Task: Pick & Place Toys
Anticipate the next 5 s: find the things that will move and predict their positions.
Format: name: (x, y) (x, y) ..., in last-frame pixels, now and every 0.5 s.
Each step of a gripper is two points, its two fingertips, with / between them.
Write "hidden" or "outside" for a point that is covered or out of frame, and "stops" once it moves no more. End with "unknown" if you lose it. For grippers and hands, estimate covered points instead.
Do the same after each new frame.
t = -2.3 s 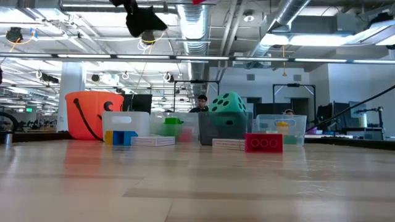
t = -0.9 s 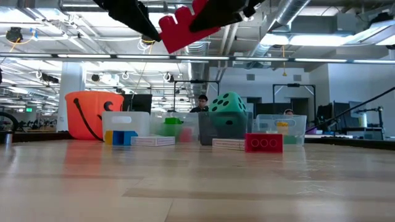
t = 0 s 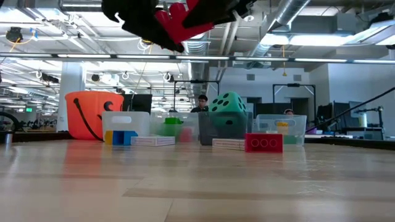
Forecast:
red toy brick: (184, 22) (177, 29) (155, 60) (173, 69) (181, 88) (186, 128) (186, 128) (186, 128) (186, 128) (189, 128) (191, 129)
dark grey plastic bin: (225, 128) (225, 128) (225, 128) (225, 128) (225, 128) (225, 128) (225, 128) (225, 128) (225, 128) (230, 128) (234, 128)
robot's left gripper: (183, 49)/(175, 47) (178, 40)/(175, 39) (149, 65)/(149, 70) (168, 69)/(171, 70) (171, 69)/(176, 69) (167, 79)/(171, 72) (148, 117)/(144, 116) (152, 116)/(154, 115) (158, 112)/(158, 112) (160, 135)/(160, 135) (159, 143)/(159, 143)
robot's right gripper: (186, 27)/(192, 28) (184, 25)/(191, 27) (182, 19)/(193, 24) (182, 18)/(193, 23) (182, 18)/(193, 23) (182, 16)/(194, 22) (182, 15)/(194, 21) (182, 16)/(194, 22) stops

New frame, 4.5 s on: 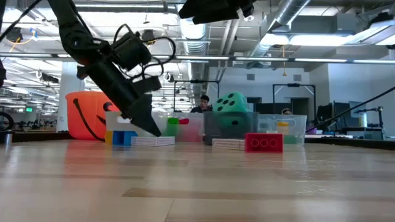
playing card box: (153, 141) (156, 144) (112, 148) (77, 152) (77, 152) (77, 152) (77, 152) (77, 152) (77, 152) (76, 152) (72, 152)
robot's left gripper: (160, 135)/(160, 135) (159, 143)/(159, 143) (82, 145)/(82, 145) (119, 56)/(118, 55) (108, 48)/(107, 48) (106, 34)/(105, 33) (111, 66)/(111, 66) (110, 75)/(110, 75) (112, 78)/(112, 77) stops
robot's right gripper: (182, 17)/(194, 23) (183, 18)/(195, 24) (183, 19)/(193, 25) outside/(182, 17) (180, 1)/(176, 21) (195, 39)/(191, 53) (155, 88)/(150, 96) (143, 121)/(133, 128) (145, 134)/(132, 142) (123, 137)/(115, 132) (124, 154)/(120, 143)

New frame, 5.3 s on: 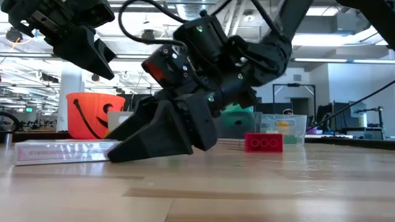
playing card box: (69, 152) (64, 149) (72, 124) (109, 93) (145, 72) (126, 65) (111, 61) (120, 71) (120, 68) (114, 61) (115, 60)
robot's left gripper: (112, 77)/(112, 77) (111, 77)/(111, 77) (110, 77)/(110, 77) (102, 25)/(102, 25) (101, 24)/(101, 24) (108, 36)/(108, 36) (118, 51)/(115, 52) (126, 52)/(116, 61) (118, 61)/(107, 76) (117, 67)/(112, 77) (114, 68)/(113, 71)
robot's right gripper: (114, 154)/(108, 142) (112, 156)/(108, 147) (106, 128)/(111, 133) (114, 77)/(126, 86) (148, 72)/(162, 79) (127, 53)/(139, 62) (121, 56)/(133, 66) (126, 62)/(138, 72) (130, 67)/(142, 76) (121, 54)/(134, 66) (123, 45)/(137, 60)

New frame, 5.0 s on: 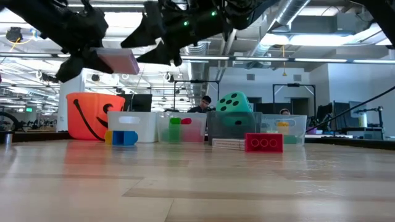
playing card box: (115, 60) (120, 74) hidden hidden hidden hidden hidden hidden hidden hidden hidden
robot's left gripper: (114, 68)/(113, 71) (114, 81)/(114, 83) (129, 88)/(131, 95) (130, 83)/(134, 91) (131, 67)/(139, 70) (133, 63)/(140, 65) (145, 60)/(148, 56) (145, 60)/(148, 51) (158, 54)/(160, 44) (178, 63)/(181, 57) (178, 67)/(182, 61)
robot's right gripper: (123, 45)/(137, 60) (135, 33)/(147, 49) (137, 41)/(149, 58) (154, 62)/(163, 75) (210, 92)/(197, 97) (219, 94)/(193, 83) (225, 84)/(218, 82) (283, 13)/(273, 29) (289, 59)/(285, 81) (266, 121)/(271, 124) (259, 132)/(270, 135)

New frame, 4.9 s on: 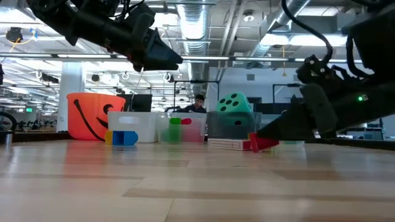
red toy brick: (262, 141) (264, 142) (266, 142) (270, 141) (273, 126) (275, 89) (277, 60) (276, 108) (274, 120) (271, 133) (270, 134)
lime green toy brick: hidden (260, 140) (260, 140) (254, 140) (251, 140) stops
robot's left gripper: (178, 67)/(182, 61) (177, 69)/(181, 63) (176, 73)/(179, 67) (175, 74)/(179, 68) (175, 74)/(179, 68) (175, 75)/(178, 69) (175, 75)/(178, 69) (175, 74)/(178, 69) (175, 74)/(178, 69) (178, 77)/(178, 69) (183, 101)/(185, 95)
robot's right gripper: (260, 137)/(270, 140) (267, 141)/(283, 143) (265, 146)/(282, 150) (273, 150)/(285, 153) (277, 147)/(280, 147) (274, 97)/(277, 98) (274, 63)/(277, 64) (272, 83)/(284, 82) (255, 84)/(270, 87) (255, 107)/(267, 111) (252, 129)/(267, 129)

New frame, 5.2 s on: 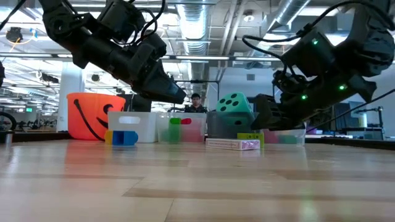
playing card box: (233, 144) (230, 144) (228, 145) (226, 145) (225, 146) (225, 146) (225, 146) (202, 145) (192, 144) (200, 145) (206, 145)
lime green toy brick: (251, 140) (243, 140) (244, 142) (244, 142) (243, 142) (242, 142) (240, 142) (231, 141) (227, 141) (228, 141) (230, 136)
robot's left gripper: (183, 101)/(185, 96) (183, 102)/(185, 96) (183, 102)/(184, 96) (183, 102)/(184, 96) (183, 102)/(184, 96) (183, 102)/(184, 96) (183, 102)/(184, 96) (183, 102)/(184, 96) (181, 104)/(183, 99) (179, 108)/(180, 103) (179, 108)/(180, 103)
robot's right gripper: (252, 128)/(268, 130) (248, 139)/(263, 143) (252, 151)/(262, 152) (256, 150)/(256, 150) (254, 141)/(266, 143) (253, 140)/(264, 141) (239, 133)/(251, 136) (207, 150)/(224, 152) (202, 149)/(217, 149) (214, 133)/(227, 130) (225, 145)/(235, 142)

